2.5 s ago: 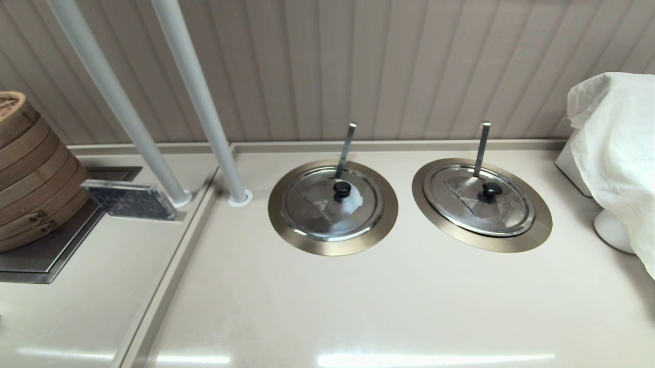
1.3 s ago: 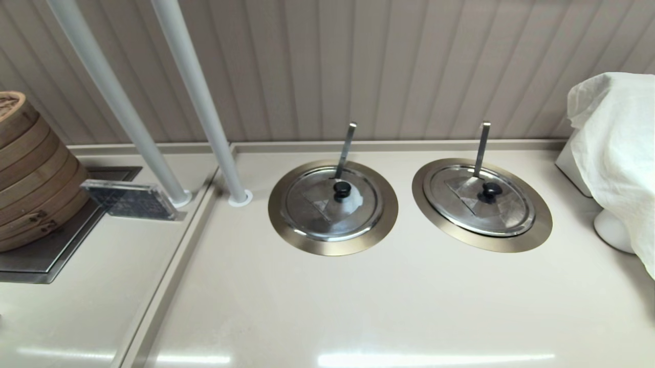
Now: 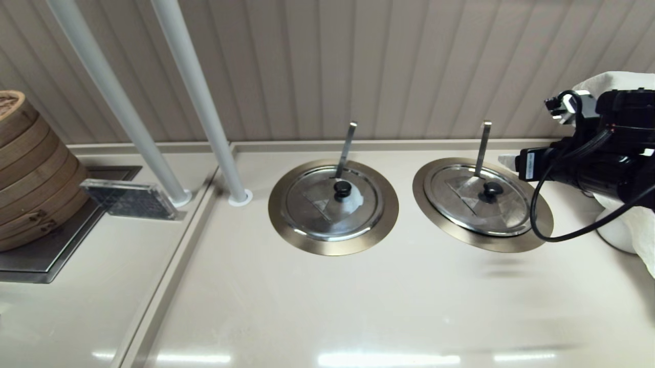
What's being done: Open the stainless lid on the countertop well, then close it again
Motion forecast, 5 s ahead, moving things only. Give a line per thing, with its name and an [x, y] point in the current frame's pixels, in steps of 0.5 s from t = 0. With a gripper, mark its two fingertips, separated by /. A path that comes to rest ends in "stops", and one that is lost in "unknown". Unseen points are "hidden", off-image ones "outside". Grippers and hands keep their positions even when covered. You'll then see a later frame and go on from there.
robot's right gripper: [501, 157]/[544, 154] [494, 158]/[532, 158] [476, 177]/[510, 177] [476, 176]/[507, 178] [472, 180]/[501, 182] [470, 184]/[498, 187] [470, 180]/[498, 183] [470, 176]/[499, 178] [471, 178]/[499, 182] [466, 183]/[495, 186] [466, 175]/[495, 178]

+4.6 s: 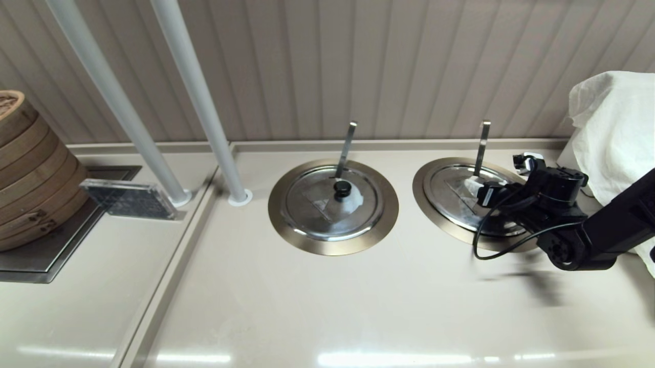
hinged stainless lid with black knob: [483, 194] [482, 190] [479, 185] [467, 189] [453, 202] stops
robot's right gripper: [466, 182]/[495, 185] [466, 174]/[495, 177] [461, 167]/[490, 170] [447, 170]/[477, 171] [439, 175]/[471, 175] [447, 159]/[479, 159] [464, 153]/[496, 157] [457, 130]/[487, 132] [452, 142]/[480, 145] [456, 148]/[471, 149] [463, 147]/[466, 147]

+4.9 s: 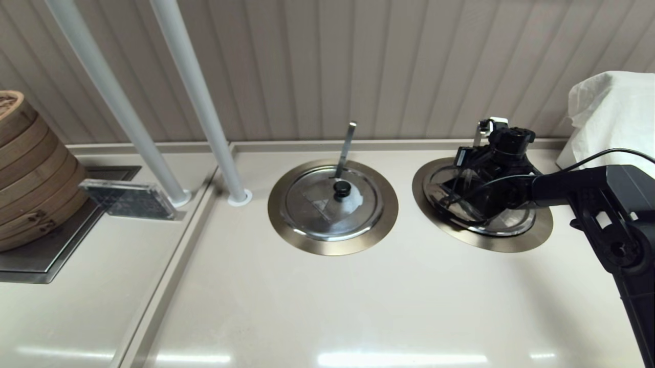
steel ladle: [475, 159] [484, 153] [504, 141] [508, 145] [504, 147] [502, 148] [511, 147] [508, 149] [509, 150] [501, 155] [487, 154]
robot's right gripper: [462, 148]/[466, 148] [475, 139]/[476, 139] [504, 118]/[505, 118] [503, 117]/[504, 116] [506, 123]/[508, 123] [499, 116]/[500, 116] [506, 124]/[507, 124] [493, 125]/[494, 125] [504, 128]/[506, 128] [492, 138]/[493, 138] [479, 138]/[496, 140]

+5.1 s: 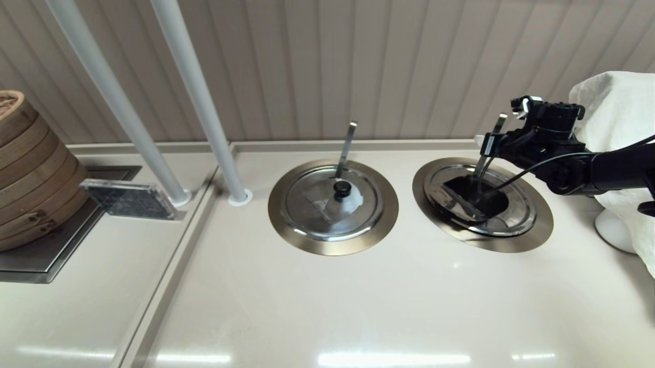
hinged stainless lid with black knob: [452, 202] [452, 202] [452, 202] [452, 202] [452, 202] [453, 202] [460, 195] [474, 185] [478, 188] [481, 192] [483, 194]
robot's right gripper: [477, 137]/[497, 139] [470, 140]/[501, 142] [486, 134]/[521, 134] [457, 222]/[492, 202] [448, 219]/[484, 196] [443, 226]/[476, 204] [454, 201]/[490, 184] [489, 160]/[531, 147] [502, 137]/[544, 134] [535, 125]/[562, 125] outside

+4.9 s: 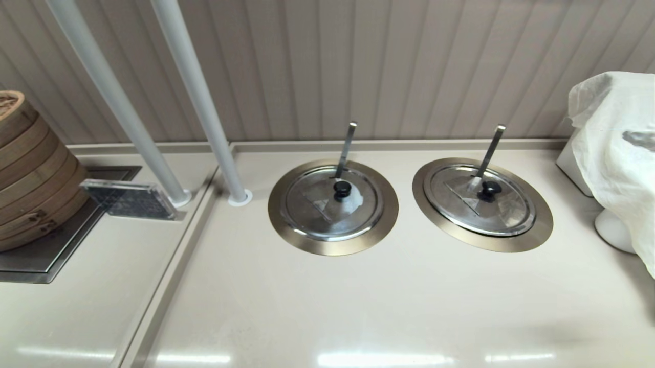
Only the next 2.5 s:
robot's right gripper: [629, 134]/[630, 134] outside outside outside outside outside

